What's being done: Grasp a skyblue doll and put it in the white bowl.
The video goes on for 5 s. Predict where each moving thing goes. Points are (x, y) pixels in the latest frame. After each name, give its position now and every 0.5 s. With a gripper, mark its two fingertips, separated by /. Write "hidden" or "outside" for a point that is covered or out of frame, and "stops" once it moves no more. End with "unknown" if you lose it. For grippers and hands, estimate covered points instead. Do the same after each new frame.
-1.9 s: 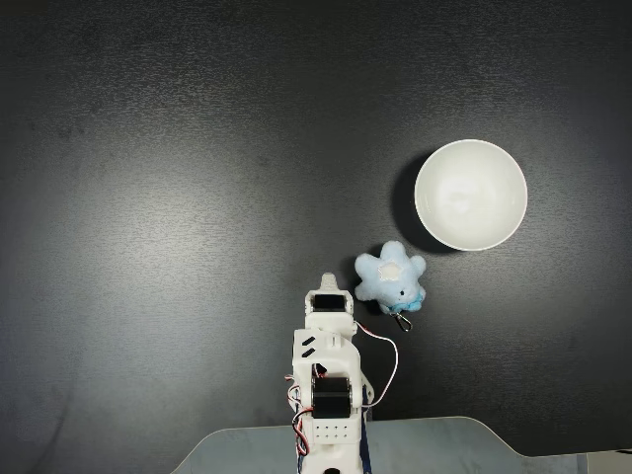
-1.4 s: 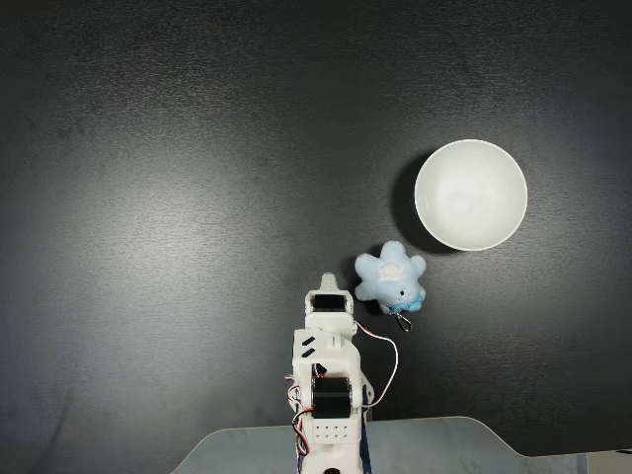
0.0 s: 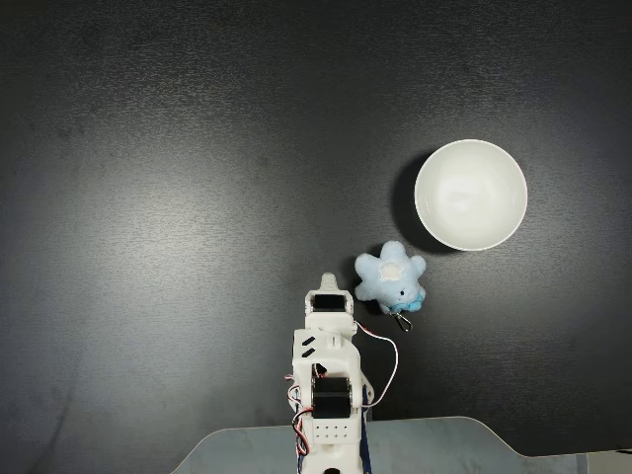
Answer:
white robot gripper: (329, 275)/(329, 279) (329, 273)/(329, 278) (329, 272)/(329, 277) (331, 265)/(331, 270) (337, 247)/(337, 253) (369, 260)/(368, 265) (399, 274)/(399, 278) (395, 280)/(398, 284) (393, 276)/(397, 280) (394, 274)/(399, 278) (362, 248)/(399, 278)

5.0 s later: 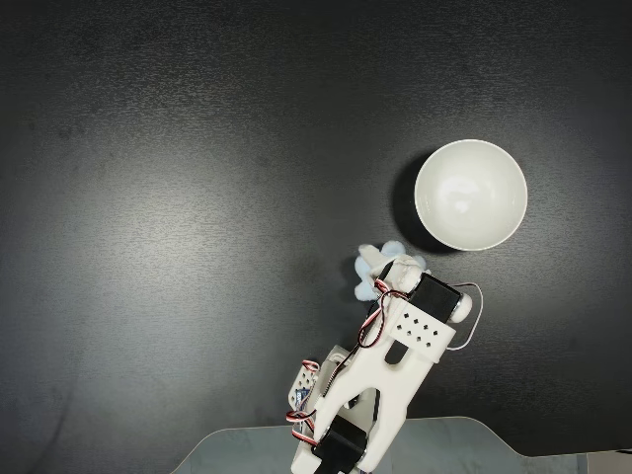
sky-blue plush doll: (391, 277) (391, 277) (391, 277) (391, 277) (391, 277) (391, 277) (391, 278) (393, 277) (398, 272) (404, 270) (411, 270)
white robot gripper: (362, 248)/(399, 278) (350, 245)/(401, 279) (354, 250)/(408, 280) (363, 243)/(415, 273) (375, 246)/(424, 277) (375, 249)/(424, 279) (363, 254)/(416, 278) (362, 256)/(414, 278) (368, 252)/(413, 274) (378, 250)/(416, 272) (390, 251)/(421, 272)

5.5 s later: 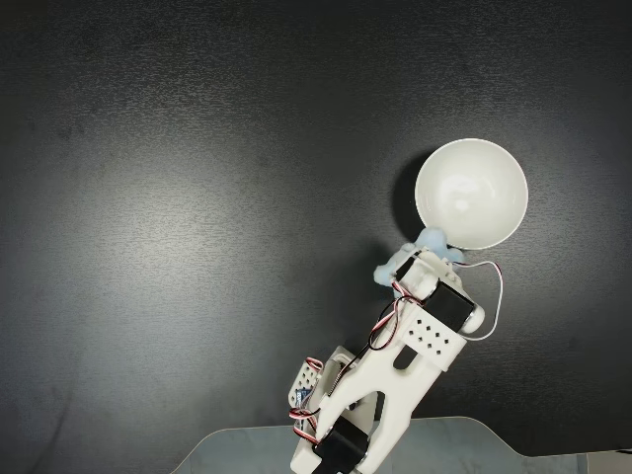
sky-blue plush doll: (419, 270) (430, 245) (441, 225) (454, 221) (472, 214) (481, 204) (472, 198) (470, 193) (468, 189) (476, 187) (487, 186)
white robot gripper: (403, 252)/(427, 272) (415, 225)/(438, 246) (428, 205)/(450, 225) (442, 200)/(464, 221) (463, 190)/(482, 214) (475, 178)/(491, 203) (463, 173)/(483, 198) (456, 168)/(483, 197) (449, 162)/(483, 196) (453, 160)/(489, 193) (461, 159)/(498, 191)

